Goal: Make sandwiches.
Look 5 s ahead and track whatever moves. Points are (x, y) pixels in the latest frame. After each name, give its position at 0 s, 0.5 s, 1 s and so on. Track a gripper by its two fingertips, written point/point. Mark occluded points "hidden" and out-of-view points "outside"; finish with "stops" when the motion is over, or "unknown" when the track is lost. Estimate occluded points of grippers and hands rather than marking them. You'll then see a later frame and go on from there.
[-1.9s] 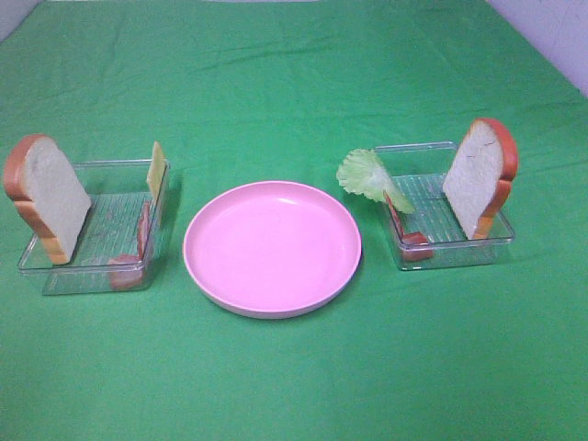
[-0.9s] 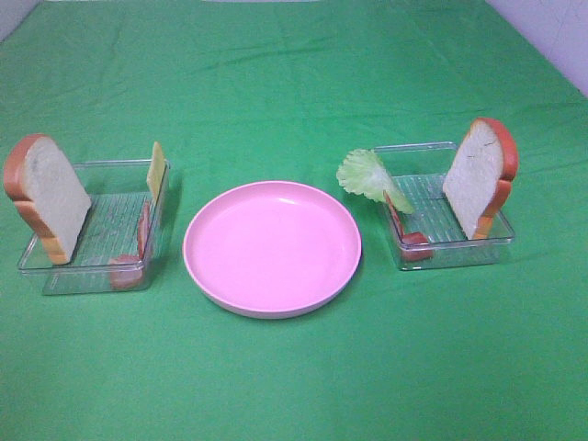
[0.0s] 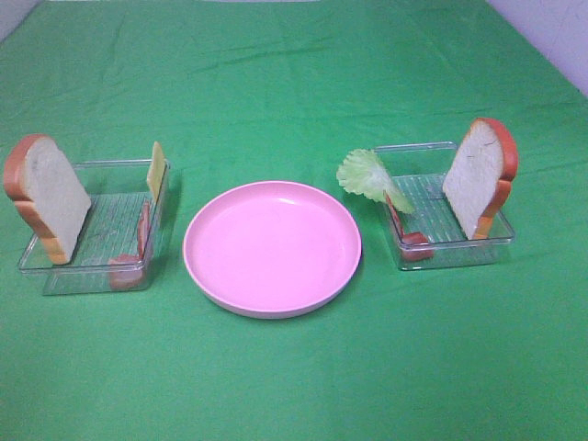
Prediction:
white bread slice: (481, 178) (481, 178) (481, 178) (481, 178) (481, 178) (481, 176) (483, 150) (445, 99) (297, 152) (260, 217) (266, 229)
right gripper: outside outside outside outside (474, 126)/(541, 138) (457, 155)/(515, 164) (480, 134)/(515, 132) (455, 83)/(489, 81) (309, 134)/(341, 137) (268, 196)/(298, 202) (258, 194)/(303, 215)

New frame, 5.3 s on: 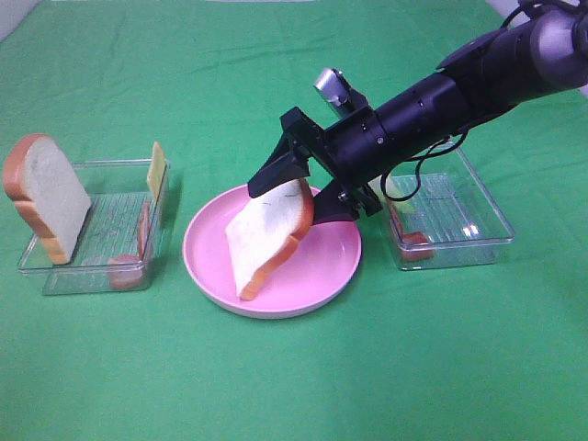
white bread slice: (269, 236) (276, 240) (284, 243) (290, 246) stops
green lettuce leaf: (371, 179) (371, 179) (371, 179) (371, 179) (371, 179) (371, 179) (379, 183) (385, 184) (387, 180) (389, 176) (389, 156)
right gripper: (252, 193)/(305, 221) (283, 185)/(335, 194) (314, 178)/(365, 168) (342, 173)/(392, 144) (336, 202)/(381, 170) (342, 194)/(377, 167) (353, 196)/(372, 180) (363, 194)/(370, 186) (369, 182)/(376, 175) (375, 171)/(381, 165) (378, 146)/(384, 141)

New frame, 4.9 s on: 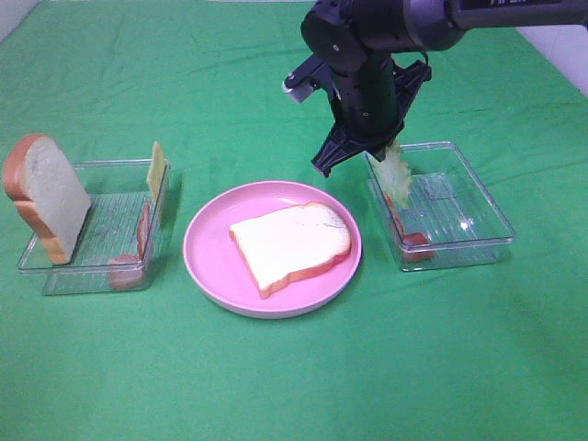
green lettuce leaf: (390, 169) (353, 147) (278, 177) (281, 208) (284, 240) stops
bacon strip: (404, 233) (404, 233) (404, 233) (404, 233) (404, 233) (404, 233) (404, 233) (404, 233) (405, 232) (401, 209) (361, 168)
right gripper: (379, 160)/(385, 154) (343, 135)/(350, 129) (272, 159)/(283, 150) (283, 178)/(311, 162) (294, 197)/(339, 174) (325, 180)/(378, 158) (348, 202)/(402, 184) (371, 220)/(414, 207) (391, 217)/(404, 212) (399, 190)/(406, 187) (370, 148)/(376, 146)

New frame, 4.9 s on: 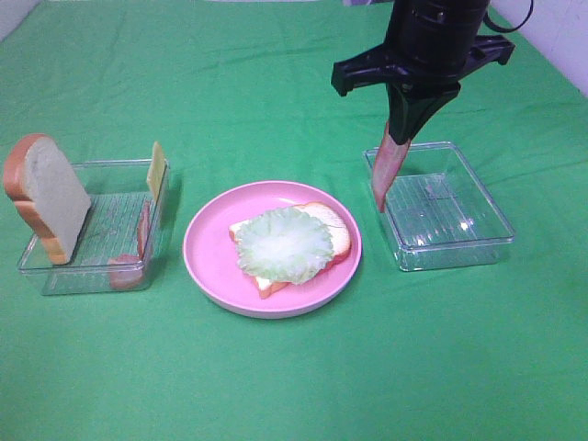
bacon strip: (390, 163) (283, 183) (262, 213) (280, 236) (285, 242) stops
right gripper: (398, 143)/(404, 141) (292, 161)/(299, 160) (284, 194)/(291, 191) (287, 208)/(334, 202) (352, 196)/(431, 181) (447, 177)/(546, 152) outside outside outside outside outside

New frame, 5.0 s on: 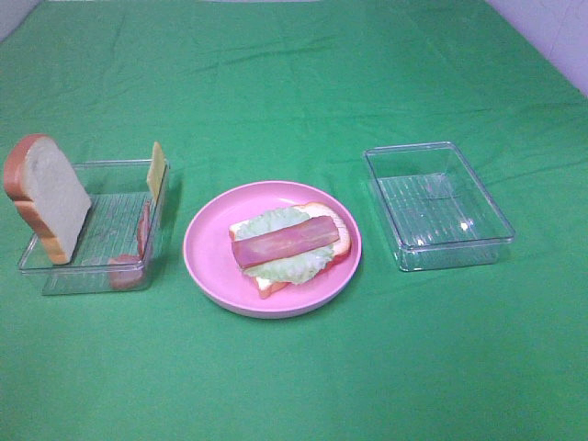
bacon strip: (135, 253) (135, 253) (135, 253) (135, 253) (135, 253) (135, 253) (135, 253) (136, 251) (181, 195) (268, 157) (293, 194)
left gripper: outside outside outside outside (44, 202)/(123, 195) (102, 231)/(166, 227) (131, 230)/(158, 228) (146, 226)/(155, 226) (176, 167)/(182, 165) (253, 131)/(260, 127) (271, 175)/(277, 171)

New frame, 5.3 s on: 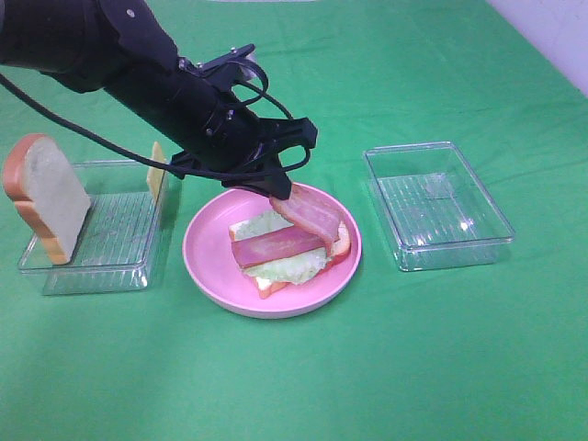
bacon strip: (307, 214) (289, 222) (273, 234) stops
yellow cheese slice: (157, 182) (157, 182) (157, 182) (157, 182) (157, 182) (157, 182) (157, 182) (155, 181) (164, 162) (217, 126) (320, 194)
left gripper: (280, 198)/(287, 195) (256, 200)/(263, 198) (226, 199)/(266, 197) (182, 188)/(233, 187) (138, 176)/(201, 177) (98, 167)/(171, 169) (118, 177)/(165, 179) (140, 174)/(151, 174) (156, 151)/(162, 150) (211, 103)/(218, 101) (321, 165)/(327, 163)

